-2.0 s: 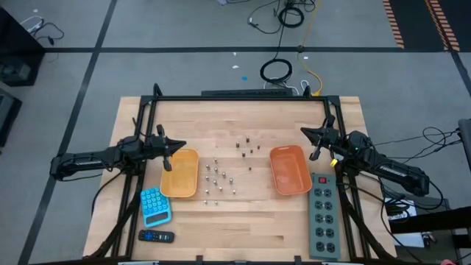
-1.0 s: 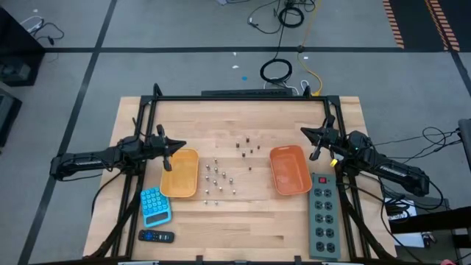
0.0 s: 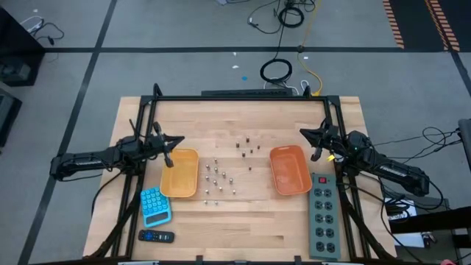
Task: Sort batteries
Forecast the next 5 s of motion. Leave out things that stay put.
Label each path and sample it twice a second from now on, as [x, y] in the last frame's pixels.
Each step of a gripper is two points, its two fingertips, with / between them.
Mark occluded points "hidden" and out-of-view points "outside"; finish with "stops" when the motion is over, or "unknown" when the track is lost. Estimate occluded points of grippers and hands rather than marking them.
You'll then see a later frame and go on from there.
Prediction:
robot's left gripper: [185, 138]/[185, 138] [185, 139]/[185, 139] [186, 142]/[186, 142] [185, 139]/[185, 139] [183, 135]/[183, 135] [180, 131]/[180, 131] [180, 130]/[181, 134] [182, 136]/[183, 140] stops
robot's right gripper: [300, 130]/[300, 130] [300, 129]/[300, 129] [301, 129]/[301, 129] [298, 134]/[298, 134] [297, 135]/[297, 134] [281, 133]/[283, 128] [252, 139]/[253, 132] [239, 148]/[239, 140] [239, 146]/[238, 139] [238, 148]/[237, 141] [237, 146]/[237, 143]

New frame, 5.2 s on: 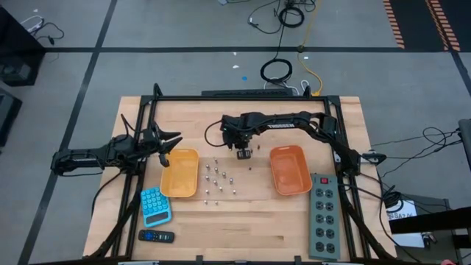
black battery: hidden hidden [247, 140] hidden hidden hidden hidden hidden hidden hidden [297, 172]
robot's left gripper: [181, 134]/[183, 138] [181, 132]/[182, 136] [183, 141]/[184, 146] [184, 144]/[184, 149] stops
robot's right gripper: [237, 145]/[237, 143] [233, 128]/[233, 127] [279, 164]/[282, 158] [255, 151]/[260, 141] [245, 139]/[249, 131] [246, 142]/[249, 133] [247, 142]/[249, 137] [246, 135]/[246, 134] [270, 153]/[271, 151] [268, 155]/[274, 148] [258, 143]/[261, 135]

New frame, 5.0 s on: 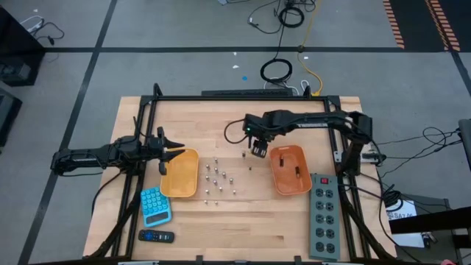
black battery: hidden hidden hidden hidden hidden [289, 178] [293, 186] stops
robot's left gripper: [185, 146]/[185, 151] [185, 146]/[185, 151] [185, 146]/[185, 151] [185, 145]/[185, 150] [184, 143]/[185, 147] [182, 135]/[183, 139] stops
robot's right gripper: [258, 143]/[261, 135] [258, 149]/[260, 141] [259, 147]/[259, 146] [263, 146]/[264, 145] [282, 164]/[285, 159] [255, 149]/[258, 142] [252, 114]/[256, 108] [252, 115]/[256, 110] [252, 119]/[257, 113] [251, 120]/[256, 115] [249, 125]/[253, 119]

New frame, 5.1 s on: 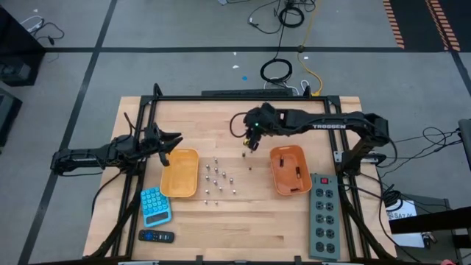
black battery: [244, 155] [244, 155] hidden hidden hidden hidden hidden hidden [291, 170] stops
robot's right gripper: [246, 131]/[250, 124] [242, 152]/[244, 144] [242, 156]/[244, 146] [243, 157]/[244, 147] [242, 155]/[243, 148] [242, 153]/[242, 152] [253, 151]/[253, 150] [277, 166]/[279, 162] [259, 158]/[262, 151] [251, 152]/[253, 145] [251, 152]/[253, 143]

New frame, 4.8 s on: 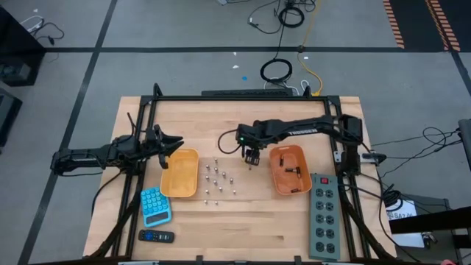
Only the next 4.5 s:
robot's right gripper: [249, 151]/[252, 141] [252, 149]/[252, 147] [271, 146]/[271, 146] [268, 161]/[273, 152] [248, 169]/[251, 160] [250, 170]/[252, 161] [251, 168]/[251, 167] [253, 167]/[253, 167] [280, 167]/[281, 165] [282, 170]/[286, 166]

